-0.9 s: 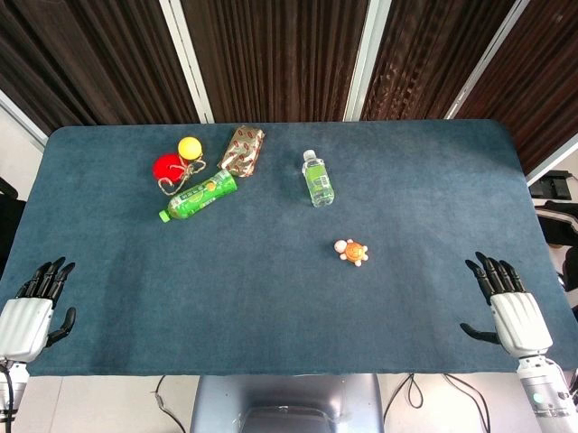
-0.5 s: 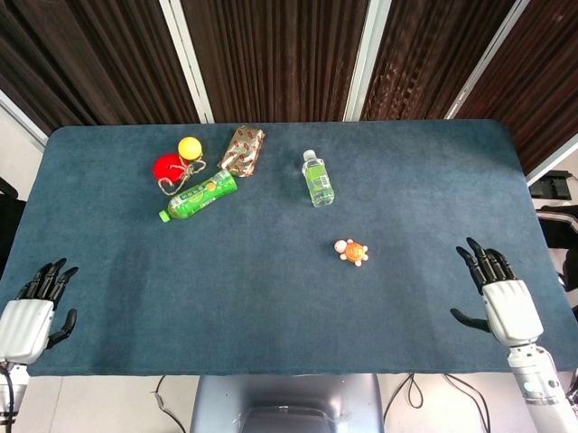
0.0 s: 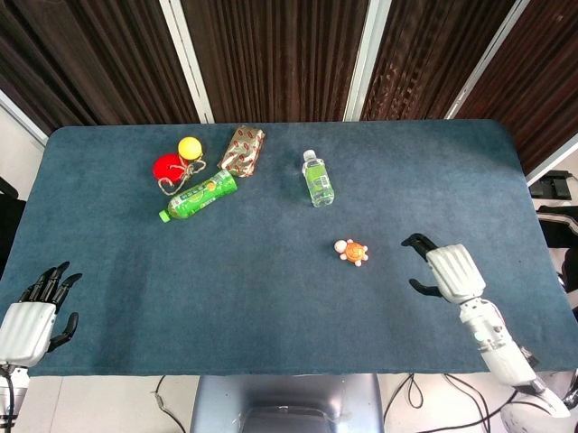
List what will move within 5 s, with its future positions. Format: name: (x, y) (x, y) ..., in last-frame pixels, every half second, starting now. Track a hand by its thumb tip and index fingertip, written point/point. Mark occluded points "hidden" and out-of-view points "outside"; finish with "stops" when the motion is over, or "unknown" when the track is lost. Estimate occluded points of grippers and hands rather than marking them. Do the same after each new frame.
right robot hand: (410, 281)/(402, 244) (374, 259)/(367, 236) (368, 259)/(362, 238) (360, 262)/(355, 242) (355, 260)/(350, 246) (355, 260)/(350, 247) (355, 263)/(350, 249) (357, 275)/(347, 236) (357, 277)/(344, 229) (352, 273)/(345, 241) (350, 270)/(348, 251)

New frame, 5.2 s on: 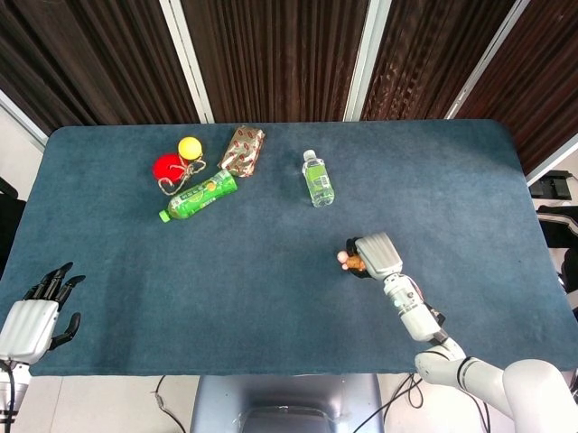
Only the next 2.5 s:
right robot hand: (350, 270)/(349, 253) (353, 270)/(351, 254) (356, 276)/(349, 246) (384, 292)/(373, 235) (433, 308)/(431, 244) (454, 319)/(458, 255)

